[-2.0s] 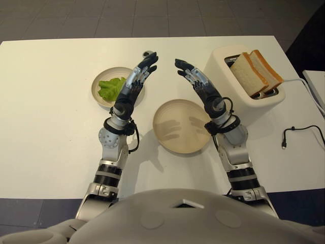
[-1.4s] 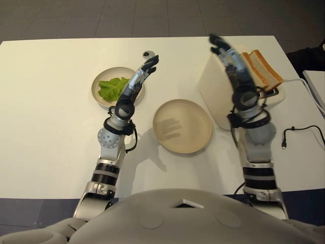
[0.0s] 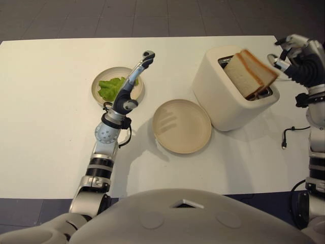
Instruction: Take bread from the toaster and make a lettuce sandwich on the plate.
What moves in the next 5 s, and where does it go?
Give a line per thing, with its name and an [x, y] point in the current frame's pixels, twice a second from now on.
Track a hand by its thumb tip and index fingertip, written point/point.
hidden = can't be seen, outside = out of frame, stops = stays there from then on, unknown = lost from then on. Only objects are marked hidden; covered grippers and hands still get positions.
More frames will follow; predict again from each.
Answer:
white bread slice: [257, 73] [259, 76] [258, 73] [257, 69] [256, 66] [269, 49] [226, 87] [189, 129] [182, 144] [179, 148] [179, 149]
white bread slice: [243, 77] [243, 77] [244, 77] [245, 76] [247, 75] [248, 75] stops
green lettuce leaf: [116, 88] [116, 88] [116, 88] [116, 88] [116, 88] [117, 88] [119, 87] [127, 90] [139, 95] [162, 106] [177, 142]
large beige plate: [182, 126] [182, 126] [182, 126] [182, 126] [182, 126] [182, 126] [182, 126] [181, 137] [180, 151] stops
small beige plate: [118, 87] [118, 87] [117, 87] [117, 87] [117, 87] [117, 87] [119, 86] [125, 88] [131, 91] stops
left robot hand: [136, 104]/[154, 54] [141, 96]/[148, 53] [142, 97]/[148, 55] [143, 98]/[149, 57] [144, 99]/[149, 59] [138, 97]/[130, 72] [126, 98]/[118, 83] [123, 96]/[121, 85] [132, 94]/[134, 84] [153, 105]/[158, 96] [170, 137]/[176, 130]
right robot hand: [269, 57]/[275, 44] [263, 64]/[277, 37] [265, 69]/[276, 46] [266, 74]/[274, 55] [268, 80]/[273, 64] [301, 41]/[305, 41] [238, 73]/[240, 70] [181, 115]/[184, 106] [177, 123]/[182, 118] [201, 99]/[193, 98] [221, 90]/[205, 89]

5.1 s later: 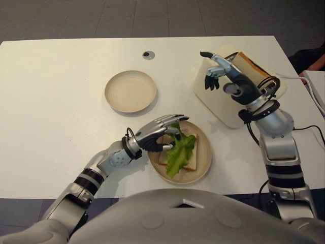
white bread slice: [179, 149] [179, 149] [179, 149] [180, 150] [181, 150] [183, 148] [190, 140] [190, 141] stops
green lettuce leaf: [180, 150] [205, 152] [208, 158] [210, 159] [212, 160] [212, 160] [211, 162] [211, 163] stops
large beige plate: [180, 151] [180, 151] [180, 151] [181, 152] [182, 152] [184, 150] [190, 142] [189, 143] stops
left robot hand: [174, 145]/[179, 138] [170, 154]/[183, 120] [181, 165]/[196, 132] [188, 155]/[203, 135] [191, 154]/[207, 138] [182, 175]/[205, 147] [187, 159]/[198, 151] [180, 161]/[195, 141] [174, 163]/[192, 132] stops
right robot hand: [224, 88]/[208, 87] [247, 81]/[232, 80] [247, 81]/[232, 80] [245, 81]/[232, 81] [243, 82]/[231, 83] [241, 83]/[230, 84] [234, 92]/[224, 88] [225, 123]/[212, 104] [216, 153]/[199, 119] [213, 156]/[201, 134] [211, 153]/[202, 135]

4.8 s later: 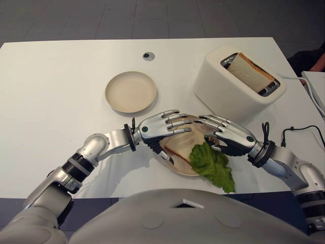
white bread slice: [189, 143] [189, 143] [194, 145] [195, 145] [196, 145] stops
green lettuce leaf: [211, 165] [212, 165] [217, 169] [217, 168] [217, 167] [215, 165] [209, 158] [203, 151] [200, 146] stops
large beige plate: [187, 145] [187, 145] [194, 147] [195, 147] [195, 147] [196, 147] stops
left robot hand: [173, 164]/[191, 130] [173, 164]/[191, 130] [173, 163]/[190, 129] [172, 162]/[189, 129] [172, 162]/[189, 129] [172, 162]/[188, 129] [170, 160]/[186, 127] [169, 158]/[184, 126] stops
right robot hand: [211, 147]/[206, 140] [211, 162]/[197, 127] [213, 150]/[207, 144] [213, 155]/[205, 135] [216, 160]/[207, 134] [215, 158]/[208, 138] [206, 152]/[199, 136] [196, 145]/[190, 133] [187, 155]/[179, 129] [215, 126]/[213, 104] [242, 97]/[247, 80]

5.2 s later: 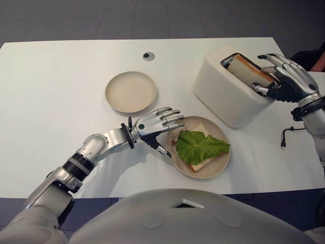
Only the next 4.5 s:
white bread slice: [198, 147] [198, 147] [198, 147] [197, 148] [191, 148] [185, 147] [186, 148] [186, 147] [180, 130] [172, 108]
white bread slice: [249, 75] [257, 59] [223, 109] [198, 142] [184, 142] [178, 141] [181, 146] [180, 147] [174, 127] [167, 103]
green lettuce leaf: [200, 146] [200, 146] [200, 147] [197, 149] [188, 150] [181, 150] [183, 153] [184, 152] [178, 133] [171, 110]
large beige plate: [198, 147] [198, 147] [198, 147] [197, 148] [191, 148] [185, 149] [186, 149] [185, 149] [179, 130] [172, 107]
left robot hand: [171, 157]/[184, 125] [171, 151]/[184, 116] [165, 131]/[175, 92] [162, 127]/[171, 88] [162, 129]/[171, 90] [163, 134]/[175, 94] [161, 153]/[173, 120] [151, 185]/[159, 173] [152, 166]/[156, 159] [155, 134]/[157, 127]
right robot hand: [253, 85]/[261, 70] [274, 52]/[284, 46] [234, 98]/[240, 87] [198, 126]/[198, 116] [178, 126]/[180, 117] [173, 126]/[173, 114] [190, 141]/[187, 130] [221, 167]/[219, 160] [206, 159]/[204, 153] [180, 142]/[178, 136]

